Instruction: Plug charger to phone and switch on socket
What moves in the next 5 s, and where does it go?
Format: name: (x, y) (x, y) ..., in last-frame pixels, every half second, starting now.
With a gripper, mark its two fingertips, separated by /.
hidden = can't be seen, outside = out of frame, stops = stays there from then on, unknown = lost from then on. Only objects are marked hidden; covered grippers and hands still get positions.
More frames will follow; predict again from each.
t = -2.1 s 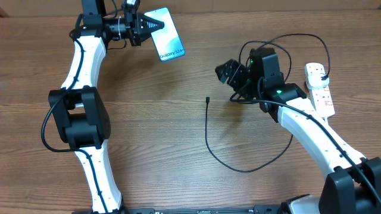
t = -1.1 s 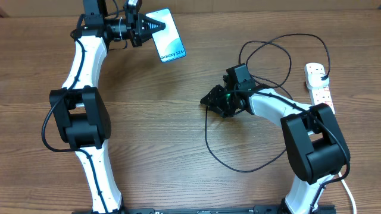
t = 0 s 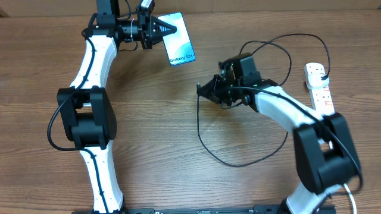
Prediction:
Galaxy smartphone: (177, 39) (178, 39) (184, 41) (187, 42) (187, 42) (186, 42) (185, 41) (182, 40) (175, 38) (182, 39) (185, 40)
black charging cable: (263, 97) (262, 93) stops
robot's left gripper: (175, 29)/(175, 29) (174, 29)/(174, 29) (181, 31)/(181, 31) (186, 32)/(186, 32) (186, 32)/(186, 32) (185, 32)/(185, 32) (184, 32)/(184, 32) (178, 30)/(178, 30) (174, 29)/(174, 28) (180, 30)/(180, 30) (183, 31)/(183, 31)
robot's right gripper: (199, 91)/(199, 91) (195, 84)/(195, 84) (192, 82)/(192, 82) (193, 78)/(193, 78) (197, 76)/(197, 76) (197, 77)/(197, 77) (197, 75)/(197, 75) (197, 75)/(197, 75) (196, 72)/(196, 72) (195, 75)/(195, 75) (195, 75)/(195, 75)

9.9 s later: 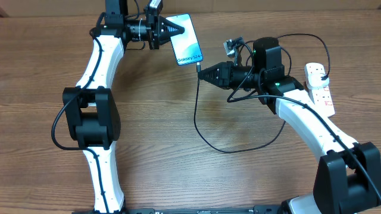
Galaxy smartphone: (185, 39) (185, 40) (187, 41) (188, 41) (188, 41) (190, 42) (189, 42) (168, 34) (146, 27) stops
robot's left gripper: (183, 30)/(183, 30) (183, 30)/(183, 30) (186, 31)/(186, 31) (187, 31)/(187, 31) (187, 31)/(187, 31) (188, 31)/(188, 31) (192, 33)/(192, 33) (161, 21)/(161, 21) (143, 18)/(143, 18) stops
robot's right gripper: (200, 75)/(200, 75) (196, 79)/(196, 79) (196, 78)/(196, 78) (196, 78)/(196, 78) (196, 77)/(196, 77) (196, 77)/(196, 77) (202, 72)/(202, 72) (207, 80)/(212, 82) (191, 77)/(198, 79) (186, 85)/(194, 87) (181, 87)/(187, 89)

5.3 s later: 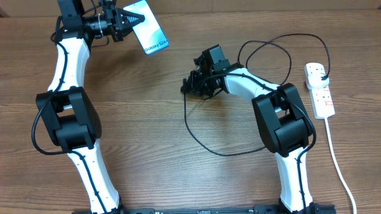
Galaxy smartphone: (146, 27) (152, 29) (164, 31) (167, 32) (167, 32) (167, 32) (168, 32) stops
robot's left gripper: (144, 18)/(144, 18) (150, 20)/(150, 19) (162, 22)/(162, 22) (165, 22)/(165, 22) (165, 22)/(165, 22) (167, 23)/(167, 23) stops
robot's right gripper: (184, 90)/(184, 90) (187, 79)/(187, 79) (180, 78)/(180, 78) (179, 75)/(179, 75) (180, 74)/(180, 74) stops

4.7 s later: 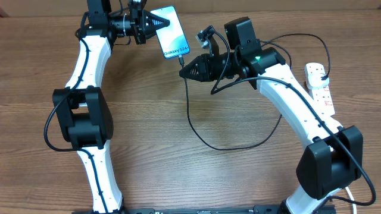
Galaxy smartphone: (170, 32) (171, 32) (172, 33) (173, 33) (175, 33) (178, 33) (177, 36) (174, 55) (166, 72) (164, 79) (165, 82)
black charging cable: (256, 89) (256, 89) (255, 89) (255, 89) (255, 88) (257, 88) (256, 89) (256, 95) (253, 99) stops
robot's left gripper: (169, 23)/(169, 23) (169, 23)/(169, 23) (171, 24)/(171, 23) (171, 24)/(171, 23) (175, 24)/(175, 23) (178, 25)/(178, 24) (175, 25)/(175, 24) (172, 39)/(172, 39) (164, 66)/(164, 66) (157, 80)/(163, 76) (155, 81)/(165, 75)
robot's right gripper: (182, 74)/(182, 74) (182, 74)/(183, 74) (182, 75)/(182, 75) (182, 74)/(182, 74) (183, 72)/(183, 72) (185, 70)/(187, 70) (186, 68)/(197, 70) (207, 61)/(218, 66) (210, 64)/(224, 70) (212, 66)/(227, 72) (213, 67)/(229, 73)

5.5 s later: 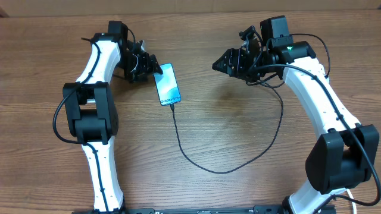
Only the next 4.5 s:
robot's left gripper: (146, 80)/(161, 73) (118, 33)/(144, 27) (113, 23)/(141, 17) stops
robot's right gripper: (215, 67)/(230, 73) (284, 56)/(284, 56) (356, 73)/(356, 73) (339, 88)/(339, 88) (332, 88)/(332, 88) (327, 87)/(327, 87) (325, 89)/(325, 89) (327, 88)/(328, 89) (336, 53)/(351, 63) (290, 67)/(316, 77)

